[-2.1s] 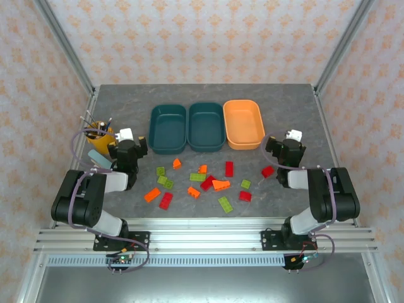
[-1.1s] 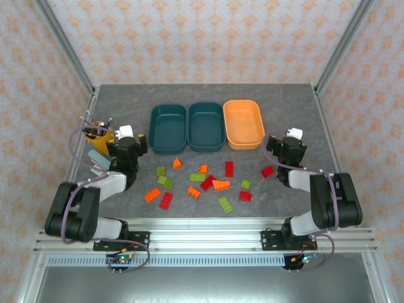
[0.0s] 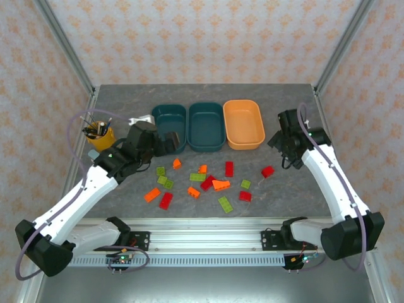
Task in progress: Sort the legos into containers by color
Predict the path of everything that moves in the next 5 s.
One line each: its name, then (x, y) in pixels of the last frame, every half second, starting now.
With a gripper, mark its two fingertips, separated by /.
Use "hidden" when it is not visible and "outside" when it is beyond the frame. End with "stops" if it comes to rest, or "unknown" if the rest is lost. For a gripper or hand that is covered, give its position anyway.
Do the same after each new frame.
small red brick: (268, 171) (268, 171) (268, 171) (267, 171) (259, 154) (245, 128) stops
robot's left gripper: (149, 142)/(172, 137) (183, 151)/(207, 154) (193, 153)/(216, 157) (202, 153)/(225, 157) (204, 122)/(227, 121) (202, 109)/(224, 105) (193, 117)/(216, 113) (154, 155)/(178, 152) (146, 170)/(166, 168) (152, 173)/(168, 172) (157, 172)/(166, 172)
robot's right gripper: (277, 145)/(294, 159) (264, 167)/(278, 180) (263, 168)/(273, 178) (265, 170)/(270, 175) (256, 134)/(263, 138) (243, 126)/(249, 129) (239, 123)/(250, 128) (226, 130)/(242, 133) (207, 171)/(222, 166) (203, 170)/(219, 166) (203, 170)/(219, 166)

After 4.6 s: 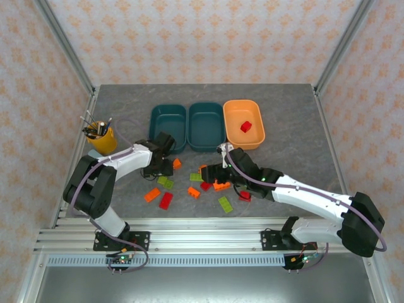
small green brick: (160, 171) hidden hidden (166, 134) stops
orange sloped brick: (221, 185) (221, 185) (221, 185) (221, 185) (221, 185) (221, 185) (221, 185) (221, 185) (221, 185) (221, 185) (218, 172)
robot's left gripper: (152, 174)/(167, 173) (157, 172)/(165, 172) (153, 157)/(160, 156) (163, 131)/(170, 130) (163, 135)/(171, 135) (158, 125)/(175, 124) (147, 125)/(168, 120) (153, 171)/(174, 171) (151, 178)/(171, 178) stops
robot's right gripper: (203, 170)/(219, 166) (203, 170)/(219, 166) (202, 155)/(218, 152) (205, 120)/(223, 122) (209, 124)/(226, 129) (220, 126)/(238, 130) (235, 136)/(254, 141) (230, 161)/(243, 171) (227, 172)/(233, 184) (225, 179)/(228, 188) (225, 183)/(227, 187)

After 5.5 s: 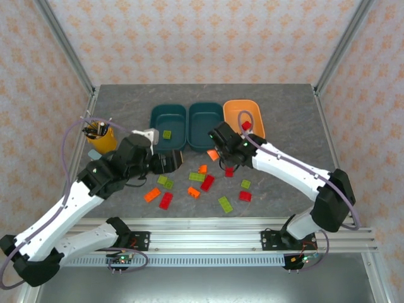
orange sloped brick: (215, 153) (206, 138) (202, 132) (201, 131) (201, 131) (201, 131) (201, 131) (201, 131) (201, 131) hidden hidden
small green brick: (162, 180) (162, 180) (162, 180) (162, 180) (162, 180) (162, 180) (163, 180) (163, 178) (164, 169) (169, 154) (174, 139)
robot's left gripper: (158, 158)/(179, 156) (158, 131)/(177, 122) (161, 129)/(180, 121) (153, 134)/(173, 126) (144, 178)/(160, 168) (155, 185)/(163, 173) (158, 184)/(164, 174) (160, 184)/(164, 177) (159, 159)/(163, 154) (171, 129)/(176, 126) (171, 136)/(179, 134)
robot's right gripper: (222, 148)/(224, 152) (203, 126)/(206, 129) (202, 126)/(208, 130) (201, 106)/(211, 111) (195, 158)/(207, 156) (192, 177)/(204, 171) (190, 177)/(203, 170) (191, 176)/(203, 170) (192, 163)/(206, 158) (198, 126)/(214, 126) (199, 127)/(214, 128)

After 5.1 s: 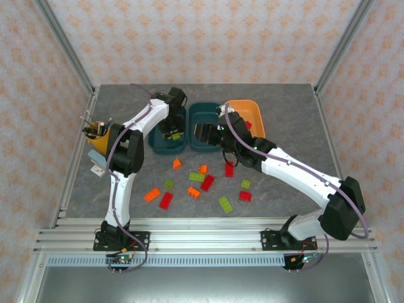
small red brick: (245, 196) (245, 196) (245, 196) (245, 196) (245, 196) (245, 196) (244, 196) (244, 149) (242, 128) (238, 133) (235, 137)
robot's left gripper: (171, 137)/(179, 134) (165, 129)/(178, 125) (176, 154)/(196, 153) (182, 175)/(201, 177) (185, 174)/(204, 177) (186, 173)/(204, 176) (185, 173)/(203, 176) (192, 155)/(211, 156) (188, 132)/(207, 127) (187, 132)/(206, 127) (162, 159)/(181, 151)
robot's right gripper: (199, 128)/(214, 128) (207, 133)/(223, 134) (237, 168)/(254, 171) (247, 187)/(258, 199) (246, 187)/(249, 203) (244, 191)/(246, 202) (244, 194)/(246, 201) (253, 141)/(256, 147) (235, 126)/(240, 129) (232, 133)/(241, 136) (228, 123)/(240, 126)

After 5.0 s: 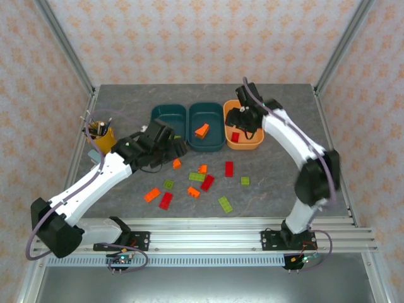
long orange brick: (152, 194) (152, 194) (152, 194) hidden hidden (143, 185) (142, 185) (141, 185) (139, 184) (145, 177) (165, 158)
robot's left gripper: (163, 157)/(182, 149) (152, 186)/(170, 175) (141, 205)/(150, 185) (152, 198)/(156, 178) (153, 197)/(156, 179) (144, 189)/(144, 174) (141, 194)/(140, 177) (139, 194)/(138, 182) (138, 189)/(138, 182) (135, 186)/(136, 180) (136, 178)/(139, 173)
robot's right gripper: (230, 123)/(242, 126) (206, 175)/(218, 170) (198, 183)/(209, 175) (196, 183)/(207, 175) (198, 183)/(209, 175) (198, 181)/(210, 173) (198, 182)/(209, 174) (198, 182)/(210, 174) (200, 179)/(212, 172) (200, 177)/(212, 169) (203, 170)/(215, 164)

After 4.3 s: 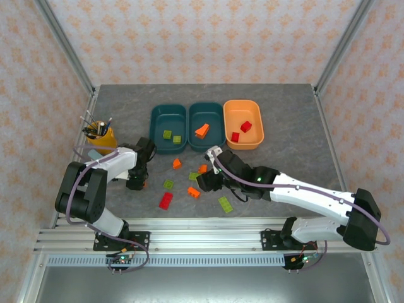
long orange brick: (138, 183) (159, 164) (179, 145) (197, 134) (212, 136) stops
robot's left gripper: (136, 187)/(137, 181) (135, 180)/(138, 175) (155, 145)/(160, 141) (202, 128)/(207, 128) (210, 131)/(214, 131) (188, 124)/(204, 123) (151, 170)/(169, 166) (157, 184)/(174, 184) (164, 184)/(175, 186) (165, 165)/(172, 165) (162, 138)/(168, 138)
robot's right gripper: (200, 177)/(212, 170) (201, 173)/(214, 166) (213, 146)/(228, 144) (234, 127)/(248, 133) (234, 128)/(249, 135) (232, 138)/(248, 141) (205, 160)/(221, 156) (195, 172)/(210, 168) (197, 173)/(212, 169) (205, 163)/(220, 161) (201, 130)/(216, 132)

